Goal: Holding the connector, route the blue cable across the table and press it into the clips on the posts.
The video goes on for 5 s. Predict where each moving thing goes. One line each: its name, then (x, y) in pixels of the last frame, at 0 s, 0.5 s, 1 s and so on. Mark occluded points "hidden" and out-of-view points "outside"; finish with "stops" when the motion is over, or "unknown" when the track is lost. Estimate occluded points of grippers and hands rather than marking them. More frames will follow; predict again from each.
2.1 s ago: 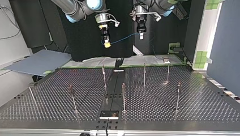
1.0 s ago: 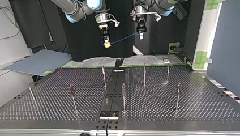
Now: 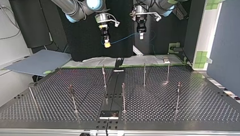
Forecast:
blue cable with connector: (137, 34) (137, 34) (137, 34) (137, 33) (137, 33) (138, 33) (139, 33) (140, 34) (141, 40) (144, 45) (148, 50)
robot's left gripper: (141, 39) (142, 39) (141, 39) (141, 38) (141, 38) (141, 38) (141, 38) (148, 36) (156, 46) (164, 53) (173, 57)
robot's right gripper: (108, 45) (108, 45) (108, 45) (109, 43) (109, 40) (109, 40) (108, 41) (111, 48) (115, 54) (120, 58) (125, 60)

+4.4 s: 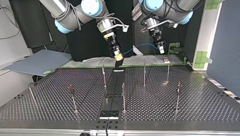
blue cable with connector: (143, 44) (147, 49) (151, 53) (155, 57) (160, 60) (165, 68) (168, 74) (169, 76) (170, 78) stops
robot's left gripper: (162, 53) (172, 56) (179, 61) (177, 64) (181, 71) (189, 78) (191, 87) (195, 89) (192, 92) (192, 96) (194, 94)
robot's right gripper: (119, 57) (123, 60) (128, 63) (133, 68) (136, 74) (138, 81) (141, 87) (144, 92) (143, 92) (140, 96) (140, 95)

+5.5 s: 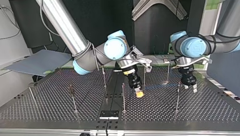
blue cable with connector: (171, 77) (171, 77) (172, 77) (172, 77) (173, 77) (173, 77) (173, 78) (173, 79) (173, 75) (172, 74) (171, 72)
robot's left gripper: (192, 90) (186, 79) (183, 72) (175, 74) (171, 84) (168, 92) (169, 93) (167, 89) (166, 80) (161, 68) (157, 64)
robot's right gripper: (140, 92) (139, 89) (139, 89) (139, 89) (138, 89) (136, 90) (135, 91) (135, 88) (134, 80) (131, 72) (131, 67)

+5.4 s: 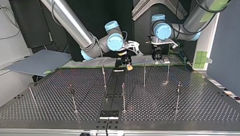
blue cable with connector: (171, 71) (170, 71) (169, 72) (169, 72) (168, 73) (168, 73) (167, 72) (166, 71) stops
robot's left gripper: (157, 64) (155, 66) (155, 72) (157, 77) (158, 78) (158, 76) (156, 69) (148, 63) (139, 59) (138, 67) (135, 70)
robot's right gripper: (130, 66) (127, 66) (125, 70) (122, 74) (120, 76) (120, 75) (121, 75) (120, 74) (119, 74) stops

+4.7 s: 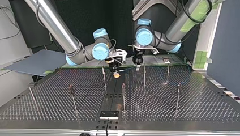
blue cable with connector: (165, 71) (165, 71) (165, 71) (165, 70) (164, 69) (162, 70) (159, 70) (157, 71) (156, 72) (155, 73) (153, 73)
robot's left gripper: (137, 68) (134, 74) (133, 75) (133, 74) (134, 74) (135, 77) (137, 79) (139, 87) (137, 86) (138, 92) (137, 98)
robot's right gripper: (117, 73) (118, 73) (118, 73) (117, 73) (115, 74) (113, 80) (109, 83) (104, 87) (103, 87) (102, 87) (95, 92)

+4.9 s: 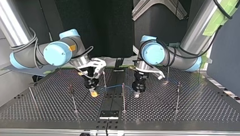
blue cable with connector: (153, 73) (151, 74) (150, 74) (150, 73) (151, 71) (151, 69) stops
robot's left gripper: (137, 97) (140, 103) (140, 100) (139, 94) (136, 84) (129, 79) (117, 80) (107, 81) (108, 86) (113, 85) (113, 89)
robot's right gripper: (96, 91) (92, 96) (89, 97) (89, 97) (89, 97) (90, 96) (90, 96) (89, 97) stops

